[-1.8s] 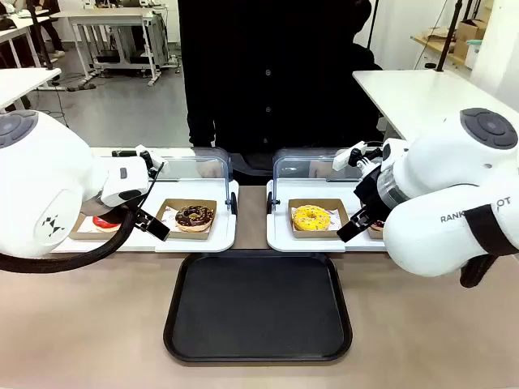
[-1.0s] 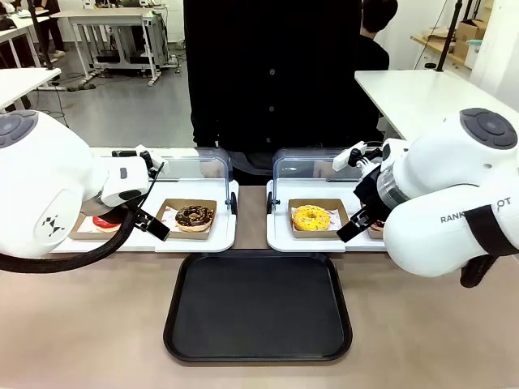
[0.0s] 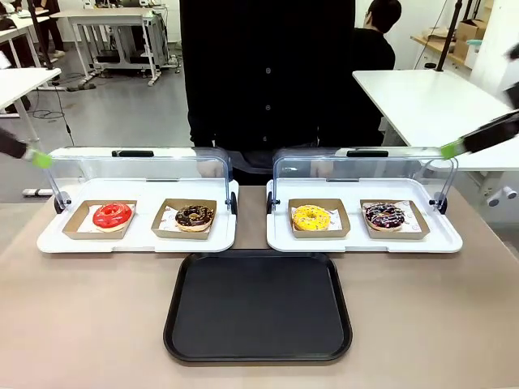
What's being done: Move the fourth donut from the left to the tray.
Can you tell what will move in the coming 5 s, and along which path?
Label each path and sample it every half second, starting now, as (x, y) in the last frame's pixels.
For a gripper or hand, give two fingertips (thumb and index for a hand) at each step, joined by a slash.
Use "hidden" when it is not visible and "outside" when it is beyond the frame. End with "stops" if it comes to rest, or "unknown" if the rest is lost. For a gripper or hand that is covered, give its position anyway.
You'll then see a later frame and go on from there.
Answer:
robot's left gripper: (49, 172)/(40, 163) outside outside stops
robot's right gripper: (466, 143)/(448, 151) outside outside outside stops

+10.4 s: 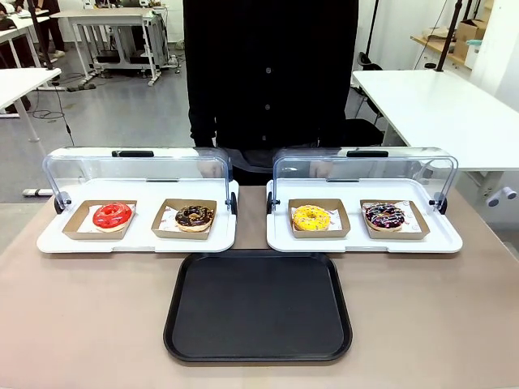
hand on the right: (312, 173)/(318, 181) (313, 173)/(318, 181) (313, 173)/(319, 181) (314, 173)/(319, 181) (314, 173)/(319, 181) (314, 173)/(319, 181) (315, 173)/(320, 181) (315, 173)/(320, 181) (315, 173)/(320, 181) (335, 151)/(342, 159) (398, 119)/(401, 140)

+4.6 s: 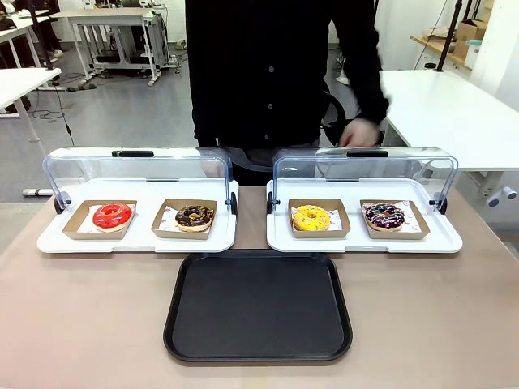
hand on the left: (222, 173)/(216, 181) (221, 173)/(214, 181) (215, 173)/(209, 181) (195, 173)/(189, 181) (203, 173)/(197, 181) (211, 173)/(206, 182) (215, 173)/(210, 181) (218, 173)/(213, 181) stops
hand on the right: (341, 145)/(348, 154) (413, 113)/(414, 136) (402, 132)/(410, 156) (401, 134)/(409, 156) (403, 133)/(409, 155) stops
robot's right gripper: outside outside outside outside outside outside (478, 155)/(481, 170) (451, 190)/(461, 218) (444, 196)/(455, 225) (438, 201)/(449, 231) (423, 211)/(435, 241)

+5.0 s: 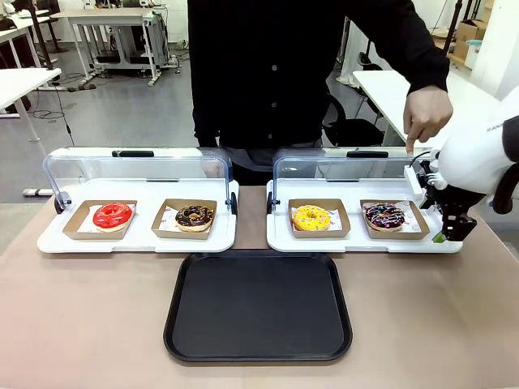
chocolate donut with colorful drizzle in paper box: (393, 219) (393, 219) (393, 219) (393, 219) (392, 216) (392, 215) (393, 207) (379, 199) (359, 205) (349, 209) (312, 223)
hand on the right: (407, 133)/(410, 155) (405, 133)/(409, 154) (405, 133)/(409, 155) (406, 133)/(409, 155) (405, 133)/(409, 155) (344, 141)/(348, 152) (315, 173)/(321, 181) stops
robot's right gripper: (423, 211)/(435, 241) (417, 212)/(428, 242) (410, 218)/(417, 239) (414, 225)/(418, 237) (416, 234)/(418, 237) (418, 236)/(418, 236) (419, 225)/(419, 226) (405, 224)/(405, 225) (373, 235)/(373, 235) (377, 235)/(377, 236) (337, 249)/(337, 250)

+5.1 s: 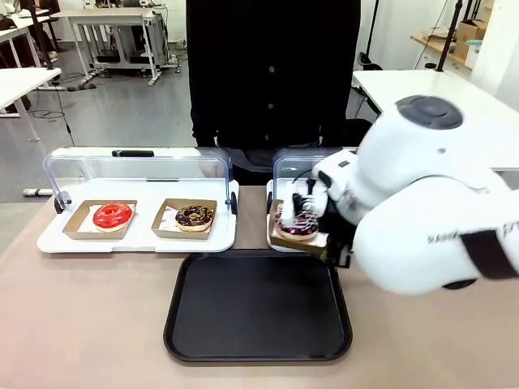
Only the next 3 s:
chocolate donut with colorful drizzle in paper box: (302, 227) (267, 263) (256, 291) stops
robot's right gripper: (326, 256)/(326, 257) (292, 298)/(292, 299) (281, 327)/(281, 328) (280, 319)/(280, 335) (279, 305)/(278, 329) (286, 270)/(283, 317) (296, 262)/(293, 310)

